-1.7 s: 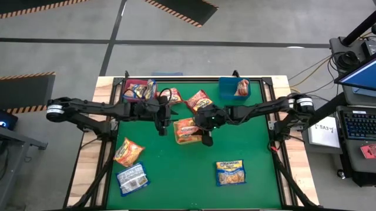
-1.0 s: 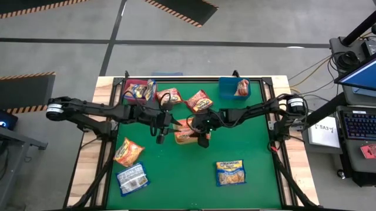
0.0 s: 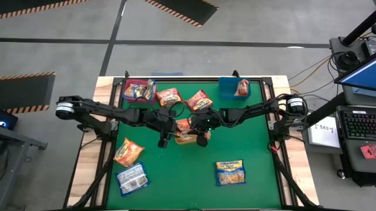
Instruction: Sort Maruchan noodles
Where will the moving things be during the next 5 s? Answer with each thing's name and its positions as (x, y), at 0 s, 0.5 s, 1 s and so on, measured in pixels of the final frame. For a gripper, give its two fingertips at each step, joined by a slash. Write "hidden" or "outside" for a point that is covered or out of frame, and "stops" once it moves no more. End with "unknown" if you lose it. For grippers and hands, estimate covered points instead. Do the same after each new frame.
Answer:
robot's left gripper: (181, 133)/(180, 137) (181, 133)/(179, 137) (176, 129)/(175, 134) (173, 124)/(172, 129) (172, 116)/(171, 121) (170, 115)/(170, 120) (169, 113)/(169, 118) (170, 113)/(170, 118) (172, 111)/(172, 116) (172, 110)/(172, 115) (173, 107)/(174, 112)
robot's right gripper: (187, 132)/(187, 132) (187, 133)/(187, 132) (189, 131)/(189, 125) (193, 112)/(194, 107) (194, 102)/(196, 99) (195, 100)/(198, 97) (192, 103)/(197, 98) (194, 103)/(196, 101) (194, 97)/(194, 97) (194, 94)/(195, 94) (200, 99)/(200, 98)

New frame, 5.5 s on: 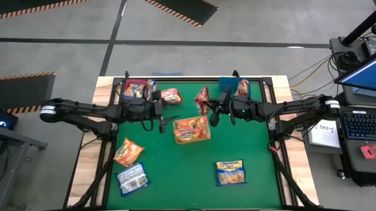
red noodle packet: (202, 101) (203, 101) (205, 99) (206, 98) (205, 99) (204, 102) (202, 108) (194, 123) (194, 123) (194, 122) (194, 120)
robot's left gripper: (178, 105)/(180, 114) (183, 100)/(185, 111) (189, 102)/(190, 113) (199, 100)/(202, 109) (199, 97)/(202, 106) (200, 101)/(201, 102) (199, 109)/(199, 109) (188, 119)/(187, 119) (188, 119)/(188, 119) (187, 119)/(187, 119) (188, 116)/(188, 116)
robot's right gripper: (203, 100)/(203, 100) (205, 100)/(205, 100) (207, 97)/(207, 97) (207, 98)/(207, 97) (204, 100)/(204, 100) (203, 101)/(204, 101) (205, 112)/(207, 105) (213, 122)/(213, 112) (201, 130)/(200, 119) (206, 128)/(205, 117) (198, 129)/(198, 118)

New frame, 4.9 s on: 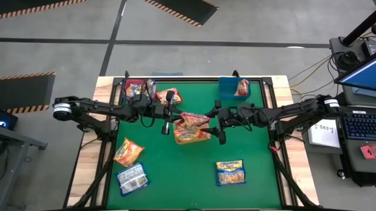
red noodle packet: (194, 120) (194, 119) (194, 119) (206, 108) (219, 94) (233, 80) (236, 76) (235, 81) stops
robot's left gripper: (188, 116)/(188, 116) (188, 116)/(188, 116) (186, 113)/(185, 118) (166, 96)/(168, 103) stops
robot's right gripper: (200, 129)/(199, 118) (193, 125)/(192, 120) (195, 122)/(195, 120) (214, 90)/(215, 90) (233, 84)/(234, 84) (238, 83)/(239, 83) (238, 78)/(239, 78) (237, 86)/(238, 86) (234, 88)/(238, 88) (235, 84)/(242, 83) (220, 110)/(225, 107)

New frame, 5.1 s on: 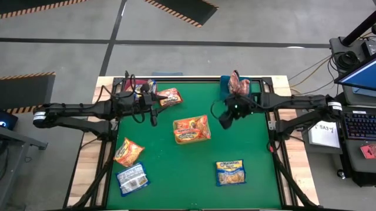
blue and yellow noodle packet: (230, 173) (230, 173) (230, 173) (230, 173) (231, 173) (231, 173) (230, 173) (230, 172) (221, 162) (202, 140) (183, 118)
robot's left gripper: (168, 98)/(170, 105) (168, 98)/(170, 104) (168, 97)/(170, 104) (168, 97)/(170, 104) (168, 97)/(170, 103) (168, 97)/(170, 103) (168, 97)/(170, 103) (168, 97)/(170, 103) (164, 93)/(166, 100) (149, 91)/(151, 97) (136, 90)/(138, 96)
robot's right gripper: (219, 118)/(223, 115) (227, 164)/(229, 160) (237, 175)/(237, 174) (234, 180)/(235, 173) (233, 175)/(232, 165) (229, 168)/(228, 159) (227, 171)/(227, 164) (228, 169)/(228, 167) (224, 160)/(224, 160) (209, 137)/(209, 137) (183, 106)/(183, 106)

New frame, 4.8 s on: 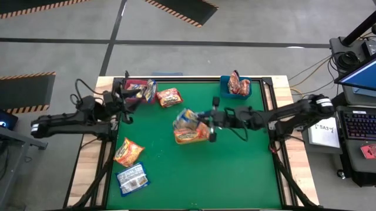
blue and yellow noodle packet: (187, 121) (178, 115) (169, 109) (163, 104) (162, 100) (161, 96) (154, 90) (144, 85) (144, 89) stops
robot's left gripper: (141, 90)/(143, 97) (140, 94)/(141, 101) (151, 94)/(154, 106) (160, 98)/(164, 109) (163, 99)/(164, 104) (162, 98)/(163, 100) (153, 87)/(155, 88) (138, 74)/(140, 75) (138, 79)/(140, 80) (141, 84)/(143, 85) (145, 86)/(147, 87)
robot's right gripper: (194, 117)/(194, 117) (169, 103)/(169, 103) (165, 104)/(165, 104) (166, 104)/(166, 104) (166, 104)/(166, 104) (169, 106)/(170, 101) (192, 104)/(193, 99) (206, 116)/(207, 112) (208, 121)/(208, 118) stops

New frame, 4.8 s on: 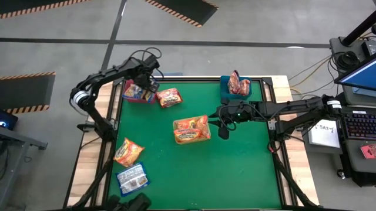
red noodle packet: (169, 97) (169, 97) (169, 97) (169, 97) (169, 97) (169, 97) (169, 97) (171, 98) (175, 100) stops
robot's left gripper: (144, 86)/(145, 87) (145, 85)/(147, 87) (144, 79)/(151, 83) (163, 92)/(167, 99) (172, 102)/(174, 110) (173, 97)/(175, 105) (171, 93)/(173, 98) (172, 95)/(173, 99) (180, 94)/(181, 97) (174, 97)/(175, 100) (170, 103)/(170, 107)
robot's right gripper: (208, 122)/(208, 118) (208, 122)/(208, 118) (208, 122)/(208, 118) (208, 122)/(209, 118) (210, 123)/(211, 119) (209, 122)/(209, 118) (208, 97)/(210, 94) (201, 88)/(202, 85) (195, 89)/(197, 87) (188, 86)/(191, 83) (186, 91)/(191, 87)

